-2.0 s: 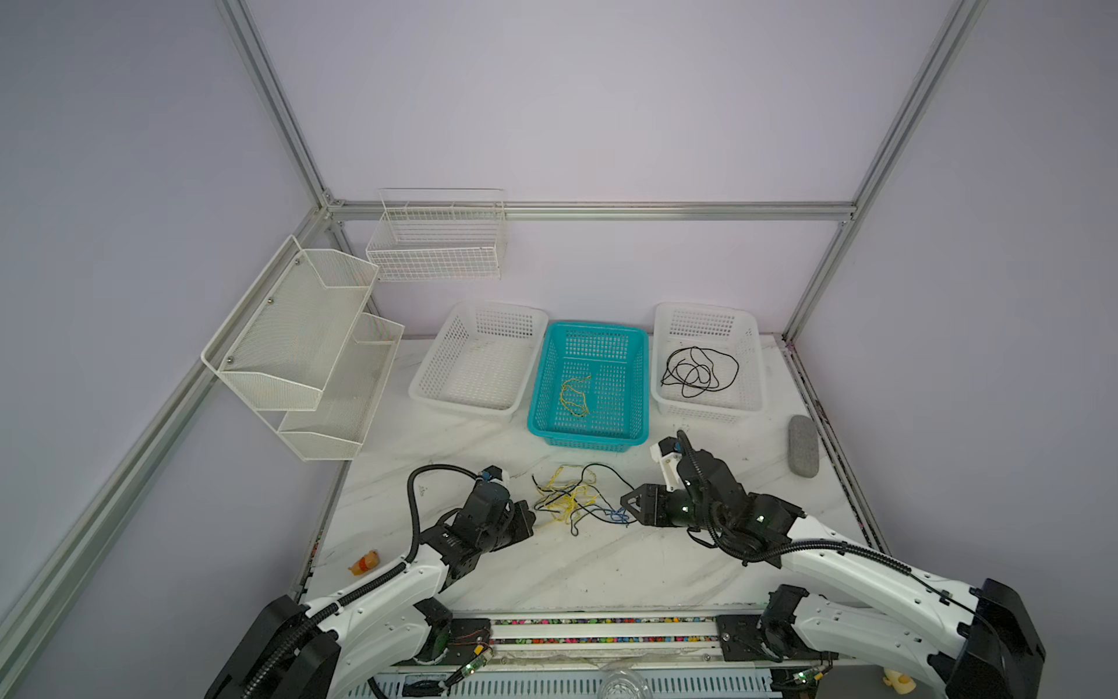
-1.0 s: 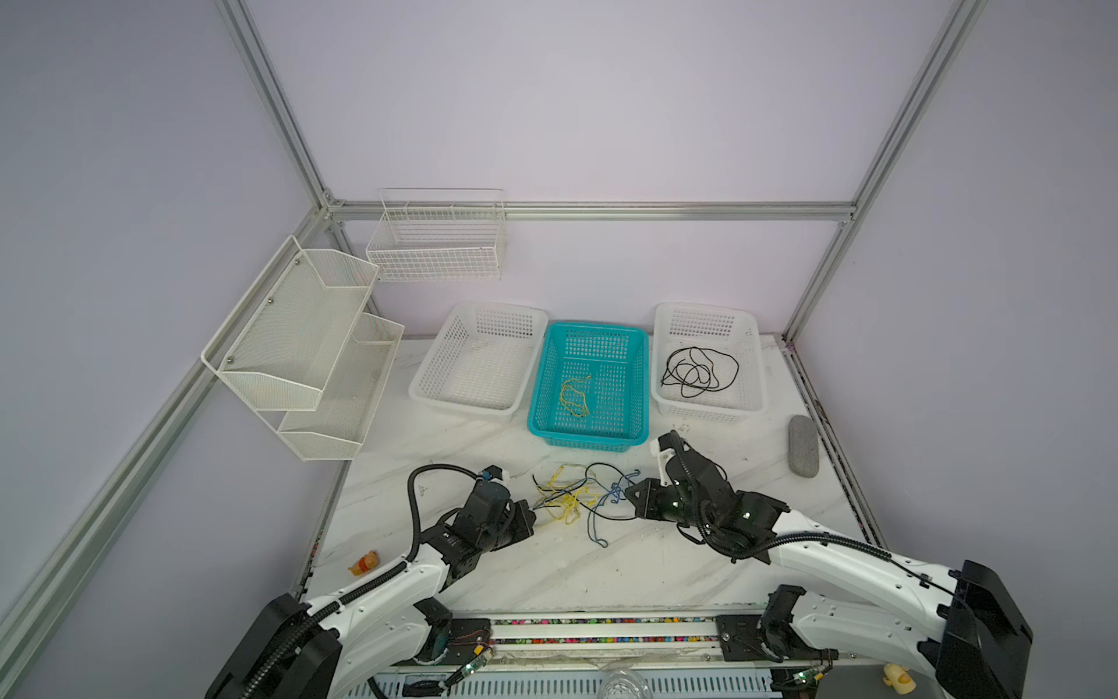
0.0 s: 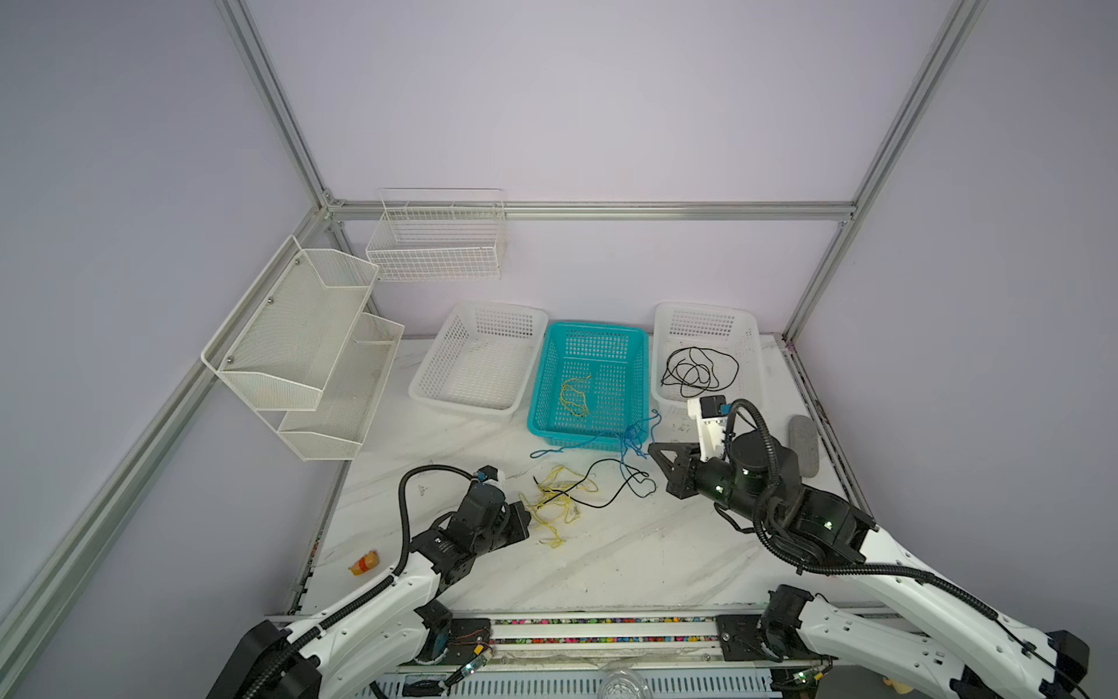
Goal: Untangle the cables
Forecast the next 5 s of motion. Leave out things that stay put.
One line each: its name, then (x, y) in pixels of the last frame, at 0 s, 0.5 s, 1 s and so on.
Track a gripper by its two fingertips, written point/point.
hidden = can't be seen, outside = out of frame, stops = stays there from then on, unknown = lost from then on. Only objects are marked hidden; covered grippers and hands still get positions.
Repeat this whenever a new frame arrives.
thin blue cable: (587, 447) (582, 458) (587, 464) (571, 483) (557, 500) (558, 503) (564, 505) (569, 499) stops
thin blue cable: (638, 449) (625, 461) (630, 461) (617, 474) (602, 485) (599, 487) (600, 484) (604, 478) (610, 472) (604, 481) (617, 481)
black cable: (601, 482) (592, 489) (595, 489) (592, 499) (588, 508) stops
yellow cable: (548, 519) (542, 514) (534, 516) stops
robot's left gripper: (528, 517)/(529, 516) (522, 507)/(542, 503) (520, 471)/(551, 472) (543, 443)/(579, 456) (585, 443)/(605, 455) (602, 448)/(611, 454) (607, 450)/(608, 450) (594, 420)/(595, 421) stops
robot's right gripper: (650, 447)/(651, 447) (637, 457)/(638, 457) (643, 458)/(644, 457) (631, 467)/(632, 466) (619, 485)/(619, 484) (618, 486)/(619, 485) (620, 480)/(621, 479) (617, 490)/(627, 479) (632, 480)/(641, 467) (620, 473)/(630, 457) (605, 468)/(615, 452)

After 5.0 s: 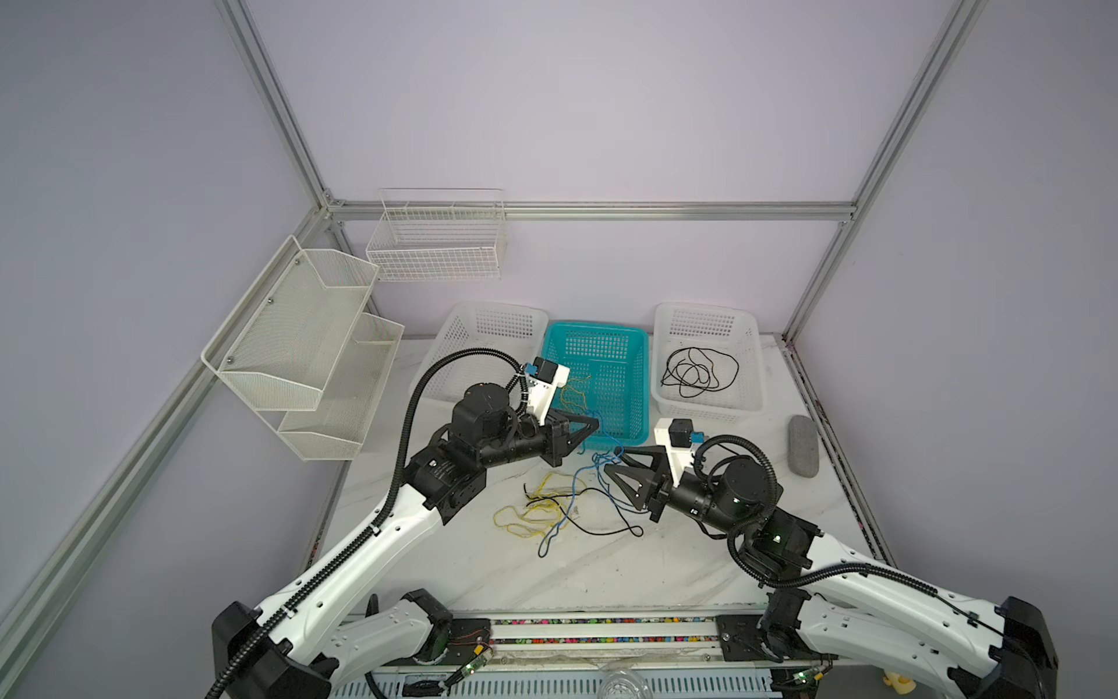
thin blue cable: (573, 495) (571, 496) (581, 501) (563, 497) (547, 487) (547, 466) (522, 409) (503, 376) (498, 366) (484, 374) (478, 371)
thin blue cable: (617, 481) (615, 483) (612, 490) (619, 494) (642, 486) (649, 487) (644, 490) (640, 495) (634, 498) stops
robot's left gripper: (596, 423)/(598, 423) (596, 423)/(598, 423) (589, 421)/(590, 421) (569, 427)/(570, 427) (552, 427)/(553, 427) (542, 419)/(543, 419) (491, 363)/(493, 363) (457, 330)/(458, 330) (450, 330)/(452, 330) (446, 332)/(451, 331) (441, 332)/(460, 328)
robot's right gripper: (605, 468)/(615, 452) (605, 465)/(608, 458) (606, 463)/(607, 462) (620, 462)/(620, 460) (647, 449)/(648, 448) (653, 454)/(654, 453) (645, 458)/(647, 457) (641, 462)/(642, 461) (631, 465)/(632, 464) stops

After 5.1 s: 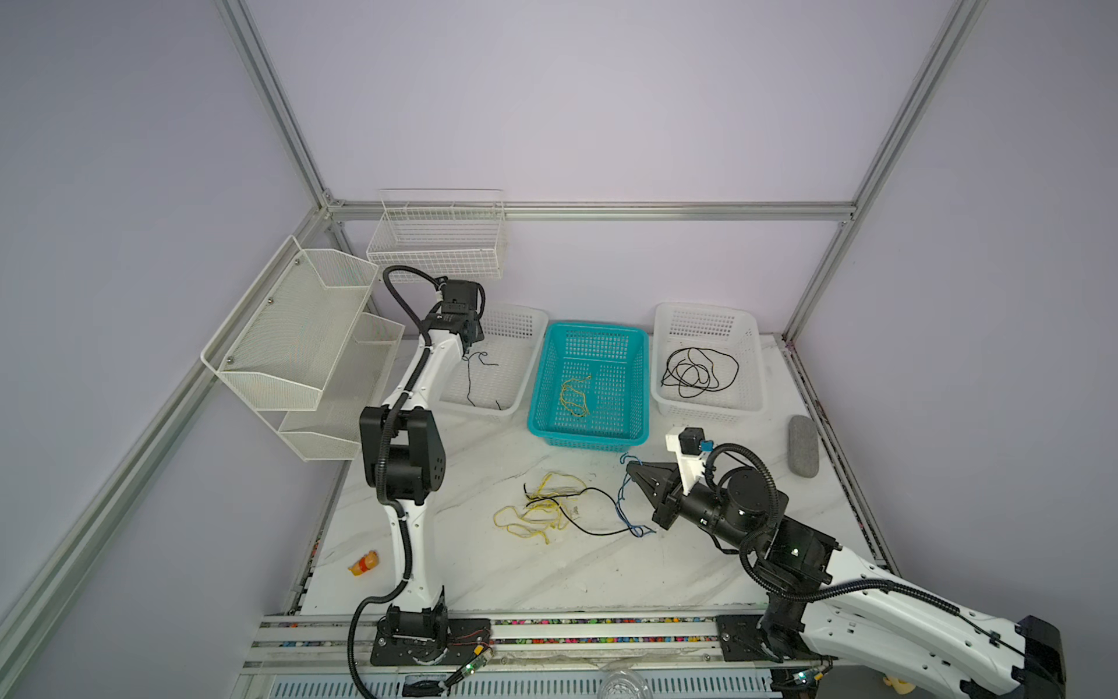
thin blue cable: (632, 500) (610, 488) (556, 455) (508, 417) (503, 381) (497, 376) (493, 379) (486, 386) stops
robot's left gripper: (441, 333)/(466, 326) (430, 342)/(468, 322) (417, 398)/(460, 376) (402, 462)/(450, 442) (402, 463)/(450, 444) (402, 463)/(450, 444) (401, 462)/(450, 443) (402, 462)/(451, 443) (422, 461)/(468, 446) (446, 466)/(488, 452) (453, 468)/(493, 453)
robot's right gripper: (627, 468)/(628, 466) (605, 451)/(606, 450) (548, 417)/(549, 416) (498, 382)/(500, 381) (499, 348)/(500, 347) (492, 343)/(493, 343) (489, 345)/(494, 343) (489, 353)/(503, 347) (536, 367)/(554, 356) (618, 451)/(638, 445) (637, 507)/(654, 513)

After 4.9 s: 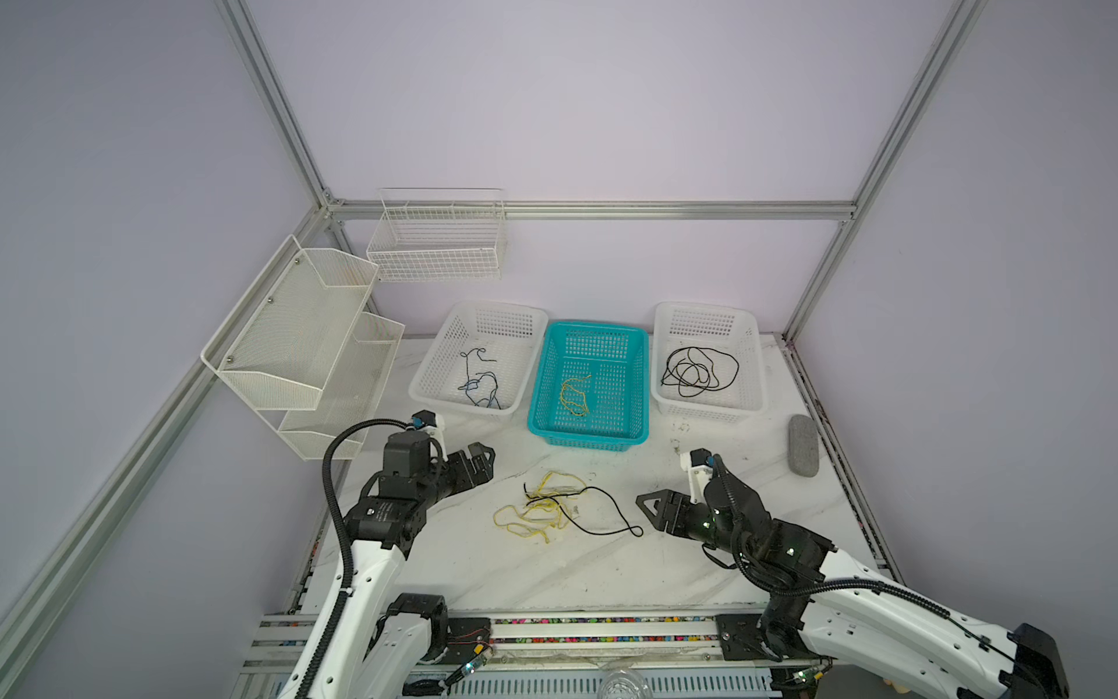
black cable: (589, 510) (589, 510) (585, 506) (584, 481) (597, 434) (615, 395) (670, 352) (699, 346) (695, 360) (689, 356) (682, 361)
robot's left gripper: (453, 468)/(493, 453) (454, 468)/(494, 453) (455, 469)/(495, 454) (470, 469)/(507, 452) (514, 485)/(544, 470) (532, 488)/(561, 475) (529, 483)/(558, 471) stops
robot's right gripper: (638, 499)/(656, 504) (624, 529)/(640, 542) (614, 527)/(627, 537) (605, 485)/(606, 486) (603, 435)/(604, 435) (615, 395)/(616, 395) (668, 342)/(670, 342) (726, 304)/(727, 305) (703, 332)/(704, 332) (680, 343)/(689, 349) (690, 324)/(706, 339)

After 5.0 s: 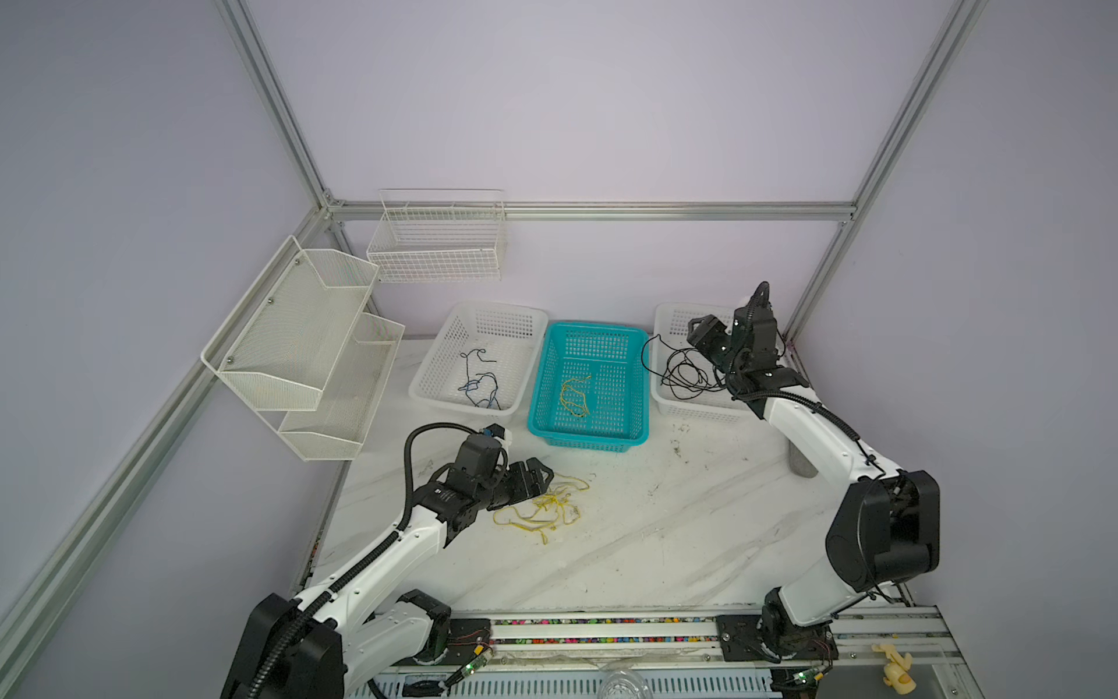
robot's left gripper: (522, 485)/(553, 474) (522, 486)/(553, 475) (517, 487)/(549, 476) (513, 489)/(545, 478) (512, 488)/(545, 478) (512, 488)/(545, 478) (512, 489)/(545, 479) (512, 489)/(545, 480) (517, 491)/(548, 480) (522, 516)/(544, 506) (526, 517)/(546, 507)
robot's right gripper: (692, 322)/(708, 336) (650, 332)/(668, 342) (636, 330)/(651, 337) (636, 337)/(649, 342) (642, 339)/(643, 340) (661, 342)/(662, 343) (706, 354)/(708, 355) (693, 354)/(704, 362) (643, 369)/(662, 376) (589, 502)/(603, 493) (579, 528)/(592, 518)

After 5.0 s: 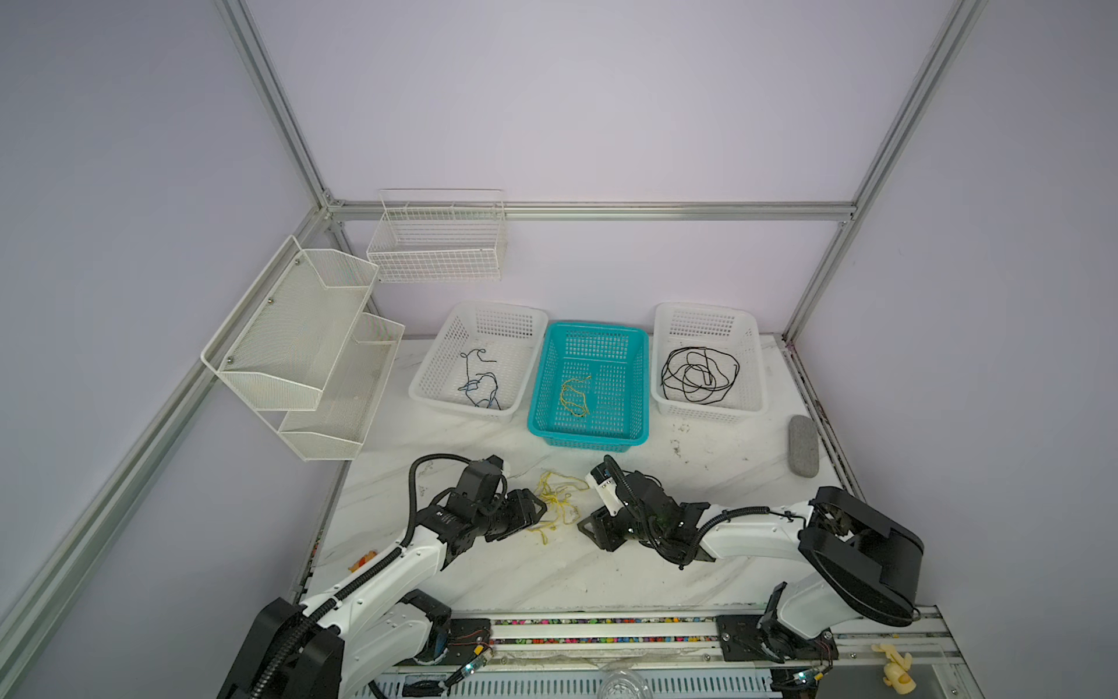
yellow cable: (557, 503) (557, 502) (558, 498) (567, 495) (574, 501) (572, 503) (571, 504) (570, 506) (568, 500) (583, 502) (597, 502)
yellow cable: (526, 516) (526, 516) (535, 517) (546, 516) (547, 529) stops
robot's left gripper: (526, 517)/(546, 507) (528, 516)/(547, 506) (529, 513)/(548, 504) (535, 512)/(548, 506) (541, 513)/(542, 512) (543, 509)/(544, 508) (541, 498)/(548, 495) (548, 498)/(560, 492) (567, 500)/(578, 495) stops
robot's right gripper: (579, 528)/(592, 518) (570, 515)/(581, 507) (578, 511)/(579, 510) (596, 503)/(596, 503) (618, 484)/(619, 483) (598, 502)/(607, 497) (592, 513)/(606, 505) (583, 513)/(596, 507) (587, 500)/(588, 499) (601, 487)/(603, 486) (622, 479)/(624, 478)

